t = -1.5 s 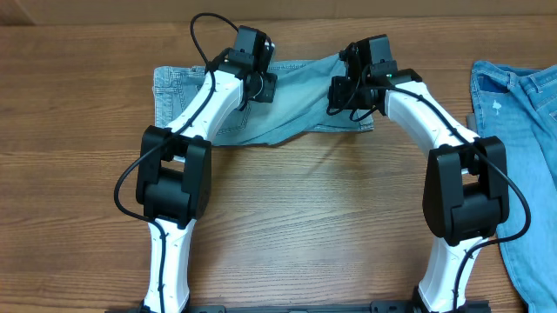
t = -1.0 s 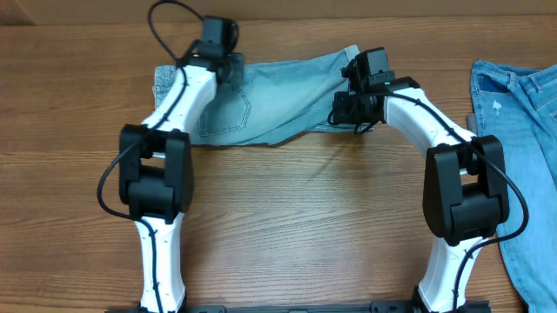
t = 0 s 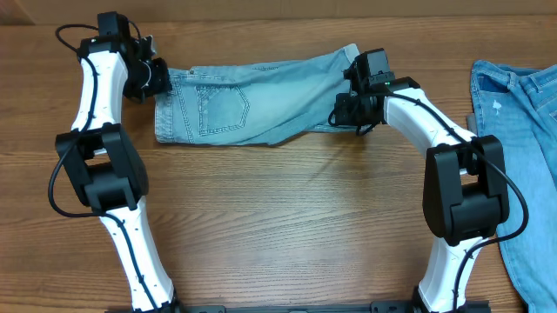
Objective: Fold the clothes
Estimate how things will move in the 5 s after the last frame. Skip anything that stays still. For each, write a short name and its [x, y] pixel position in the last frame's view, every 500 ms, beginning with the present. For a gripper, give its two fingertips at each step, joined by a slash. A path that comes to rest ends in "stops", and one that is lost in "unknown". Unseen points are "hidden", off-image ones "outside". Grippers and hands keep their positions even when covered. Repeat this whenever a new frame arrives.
light blue denim shorts: [259, 103] [251, 102] [242, 101] [237, 101] [238, 101] [244, 102] [253, 106] [262, 110] stops
robot's left gripper: [162, 91]/[170, 88] [137, 101]/[144, 97] [174, 82]/[196, 75] [198, 98]/[219, 95] [201, 77]/[217, 76] [181, 60]/[203, 58] [175, 82]/[199, 78] [161, 92]/[184, 84] [222, 65]/[229, 64] [241, 89]/[244, 89] [245, 92]/[246, 92]
robot's right gripper: [340, 116]/[340, 116] [341, 116]/[341, 116] [319, 85]/[320, 85] [319, 103]/[320, 103] [320, 104]/[320, 104] [328, 113]/[328, 113] [350, 130]/[350, 130] [354, 129]/[354, 129] [331, 80]/[331, 80] [314, 108]/[314, 108] [314, 108]/[314, 108]

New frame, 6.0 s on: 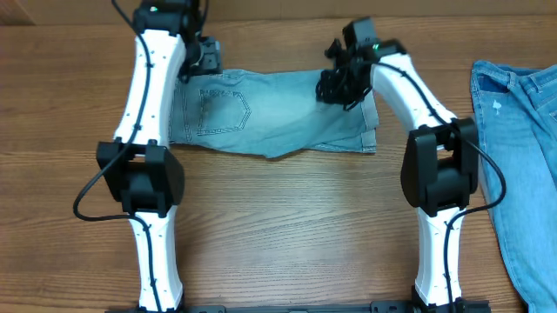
light blue denim shorts: [265, 111] [265, 112] [265, 112] [266, 113] [267, 113] [270, 113] [274, 111] stops
robot's left gripper: [185, 75]/[213, 71] [190, 122]/[215, 116] [182, 120]/[209, 116] [188, 98]/[195, 96] [256, 137]/[256, 137] [258, 144]/[259, 144] [237, 146]/[237, 146] [194, 100]/[195, 100] [180, 120]/[182, 119] [160, 82]/[175, 77] [159, 111]/[191, 100]
robot's right gripper: [320, 98]/[326, 99] [357, 114]/[365, 116] [360, 127]/[368, 129] [354, 122]/[360, 123] [300, 131]/[303, 132] [308, 153]/[309, 153] [336, 149]/[336, 149] [337, 118]/[337, 118] [352, 122]/[352, 122] [351, 112]/[369, 113] [371, 111]/[402, 119]

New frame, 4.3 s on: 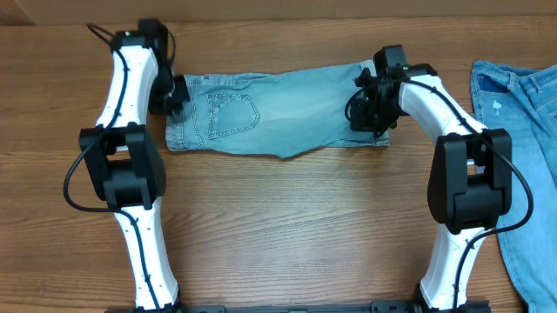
light blue denim shorts: [277, 110] [277, 110] [277, 110] [280, 113] [290, 116] [292, 117] [294, 119] [298, 118] [303, 116] [306, 114] [295, 113]
robot's left gripper: [172, 113]/[177, 112] [156, 103]/[189, 92] [161, 110]/[193, 100] [164, 109]/[195, 99] [198, 104]/[228, 98] [193, 123]/[220, 118] [272, 85]/[272, 84] [305, 113]/[305, 113] [302, 115]/[302, 115] [299, 116]/[299, 116] [236, 56]/[237, 56]
robot's right gripper: [352, 127]/[355, 128] [376, 102]/[413, 110] [361, 118]/[388, 126] [353, 130]/[354, 130] [369, 135]/[369, 136] [377, 135]/[377, 135] [375, 140]/[376, 140] [379, 130]/[390, 133] [382, 110]/[406, 124] [388, 109]/[389, 110] [384, 91]/[385, 91]

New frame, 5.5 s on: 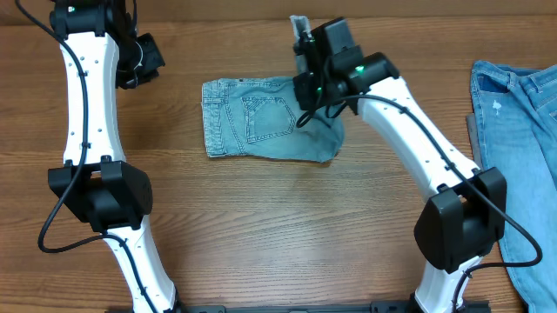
light blue denim shorts: [277, 114] [268, 116] stops
robot's left gripper: [151, 80]/[155, 78] [148, 85]/[154, 82] [148, 88]/[154, 85] [148, 90]/[154, 87] [165, 84]/[165, 84] [210, 104]/[224, 99] [222, 108]/[237, 103] [219, 118]/[229, 115] [229, 96]/[231, 96] [214, 111]/[233, 106] [225, 107]/[243, 103]
robot's right gripper: [301, 92]/[302, 92] [265, 106]/[266, 106] [252, 114]/[253, 113] [243, 114]/[246, 113] [240, 123]/[266, 119] [322, 115]/[349, 117] [326, 115]/[354, 116] stops

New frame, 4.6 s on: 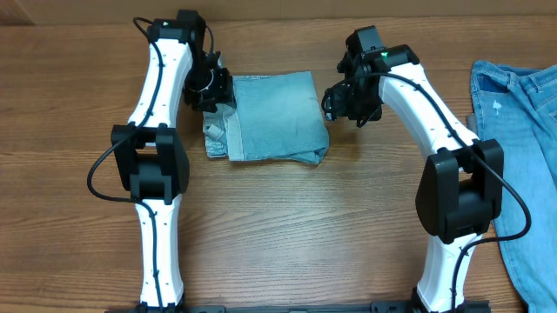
light blue denim shorts: [265, 117] [265, 117] [262, 112] [248, 110] [248, 112] [249, 114] [247, 117] [220, 124] [210, 126] stops
robot's left gripper: [218, 110]/[236, 105] [231, 108]/[238, 107] [230, 87]/[230, 87] [198, 94]/[201, 94] [208, 90]/[208, 90] [234, 144]/[235, 144] [228, 149]/[230, 149] [209, 149]/[209, 149] [188, 106]/[189, 106] [172, 91]/[172, 91] [149, 93]/[153, 91]
robot's right gripper: [326, 116]/[354, 117] [326, 116]/[354, 117] [326, 116]/[354, 117] [325, 115]/[352, 116] [308, 109]/[308, 109] [290, 131]/[290, 131] [294, 138]/[294, 138] [296, 140]/[296, 139] [287, 114]/[287, 114] [284, 131]/[284, 131] [288, 136]/[289, 136]

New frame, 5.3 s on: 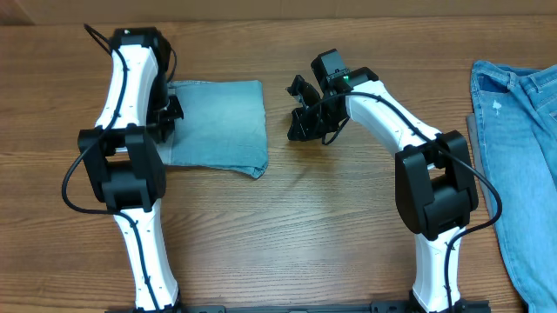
light blue denim shorts: [210, 126] [208, 127] [208, 127] [208, 127] [208, 127] [212, 122] [216, 117] [178, 104] [113, 87] [85, 96] [87, 120]
robot's left gripper: [158, 142]/[163, 141] [144, 123]/[168, 117] [144, 121]/[177, 106] [149, 118]/[179, 102] [141, 135]/[173, 120] [160, 133]/[190, 120] [181, 130]/[185, 128] [145, 50]/[149, 47] [45, 75]/[48, 70] [44, 94]/[46, 89] [50, 151]/[52, 146]
robot's right gripper: [290, 138]/[292, 137] [287, 139]/[292, 138] [239, 132]/[239, 132] [242, 142]/[242, 142] [242, 142]/[242, 142] [242, 141]/[242, 141] [249, 137]/[249, 137] [351, 95]/[351, 95] [353, 107]/[353, 107] [352, 128]/[352, 128] [349, 121]/[351, 121]

